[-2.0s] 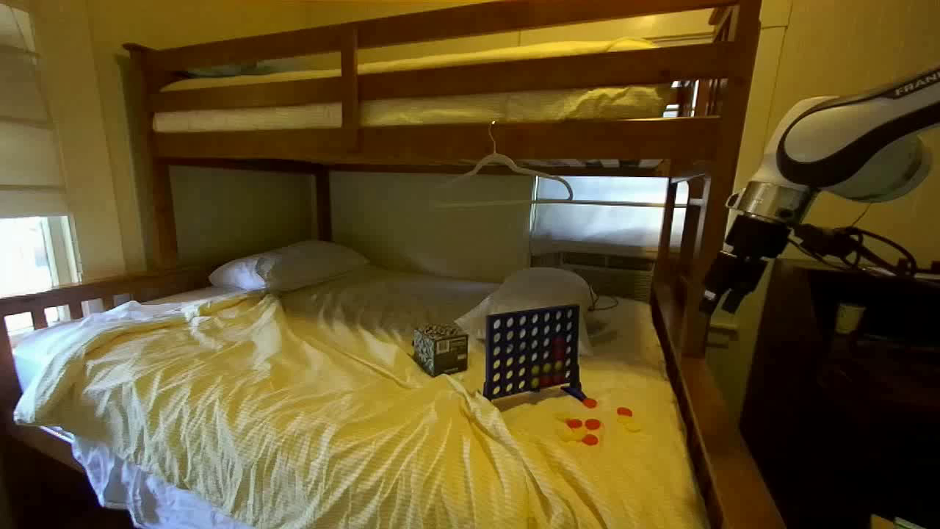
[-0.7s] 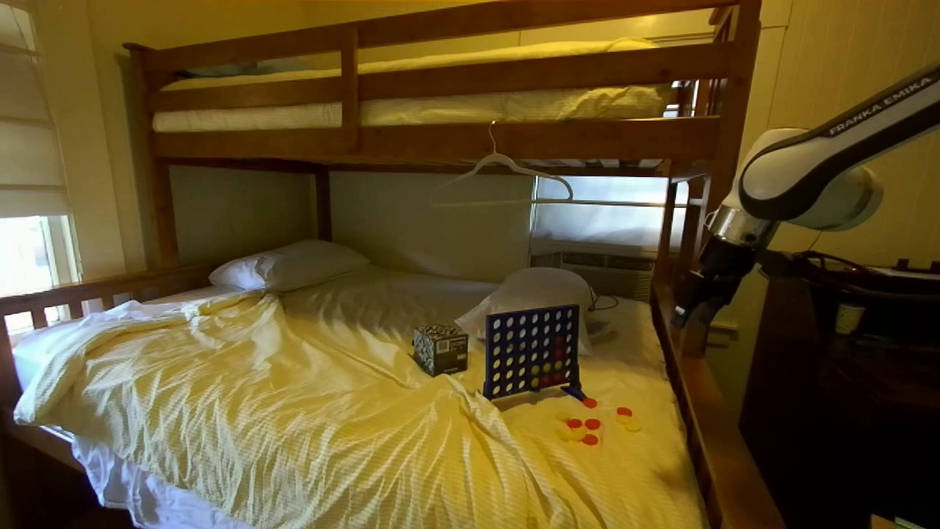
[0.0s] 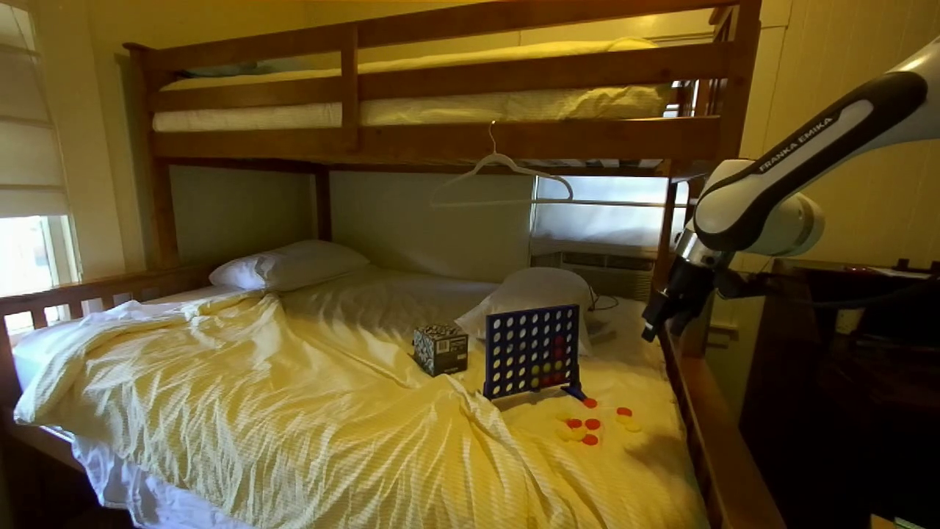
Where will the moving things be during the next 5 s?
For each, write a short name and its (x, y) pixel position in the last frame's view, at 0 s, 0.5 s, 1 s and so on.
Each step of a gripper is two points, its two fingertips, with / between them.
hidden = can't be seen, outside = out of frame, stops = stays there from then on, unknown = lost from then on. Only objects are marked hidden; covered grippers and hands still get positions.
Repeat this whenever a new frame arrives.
gripper: (673, 334)/(648, 340) (669, 336)/(643, 342) (669, 338)/(643, 344) (663, 348)/(634, 354) (652, 356)/(623, 363) (643, 364)/(615, 375) (635, 373)/(609, 386) (626, 382)/(600, 395) (616, 389)/(590, 401) (610, 390)/(584, 401) (605, 393)/(579, 404)

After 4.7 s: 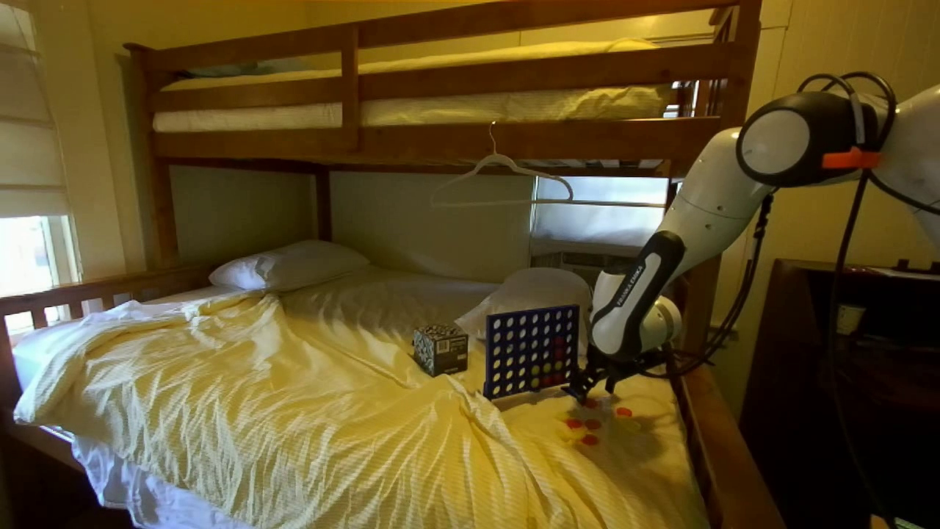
red game disc: (589, 403) (589, 403) (589, 403) (589, 403) (587, 403) (588, 401) (594, 389) (603, 371) (607, 354) (600, 340) (594, 326)
gripper: (608, 391)/(582, 403) (602, 393)/(576, 404) (594, 397)/(577, 404) (592, 400)/(580, 406) (590, 400)/(581, 405) (591, 399)/(581, 403) (594, 389)/(585, 392) (609, 370)/(600, 373) (606, 349)/(597, 352) (595, 334)/(585, 336) (592, 319)/(582, 321)

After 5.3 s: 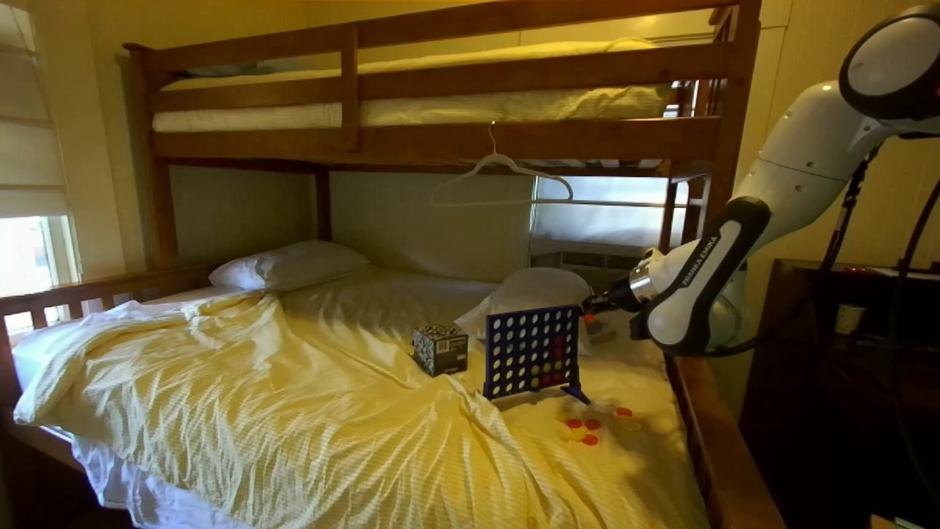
red game disc: (590, 319) (588, 313) (585, 306) (577, 300) stops
gripper: (588, 312)/(579, 313) (587, 305)/(578, 305) (584, 300)/(575, 299) (578, 294)/(569, 292) stops

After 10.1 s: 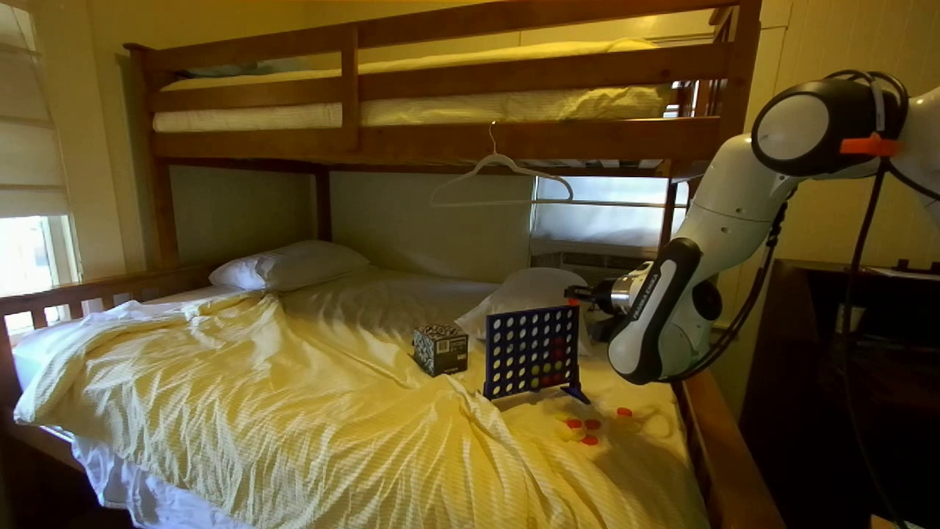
gripper: (575, 296)/(565, 294) (574, 296)/(564, 294) (574, 295)/(564, 293) (574, 295)/(564, 293) (574, 297)/(564, 295) (574, 297)/(564, 295) (574, 298)/(564, 296) (576, 299)/(566, 296) (584, 295)/(574, 292) (585, 283)/(575, 279) (588, 312)/(578, 310)

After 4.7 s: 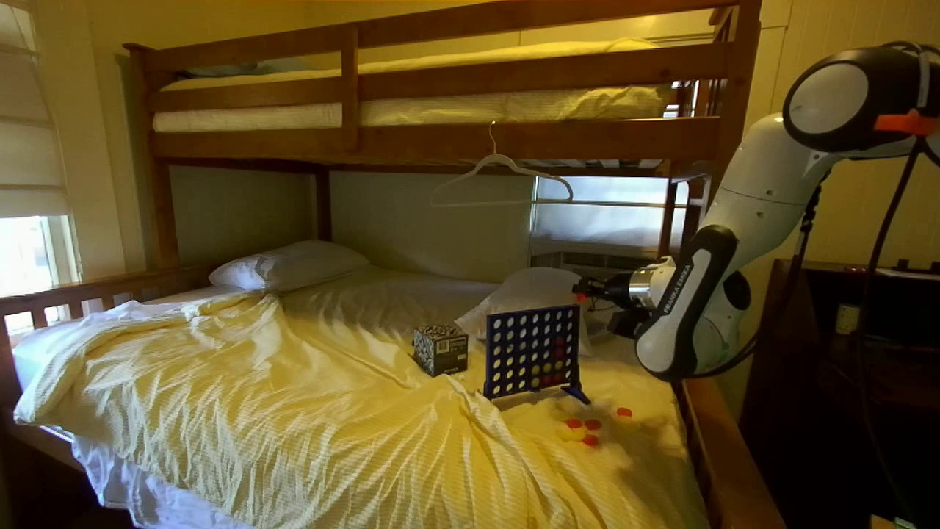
red game disc: (579, 298) (586, 324) (593, 350) (599, 371) (602, 384) (602, 395) (599, 401) stops
gripper: (582, 293)/(573, 290) (592, 320)/(582, 318) (598, 351)/(588, 350) (598, 377)/(587, 376) (604, 396)/(593, 396) (606, 393)/(595, 395) (603, 395)/(586, 398) (611, 392)/(585, 398) (602, 397)/(586, 402) (602, 399)/(584, 403) (598, 403)/(589, 406)

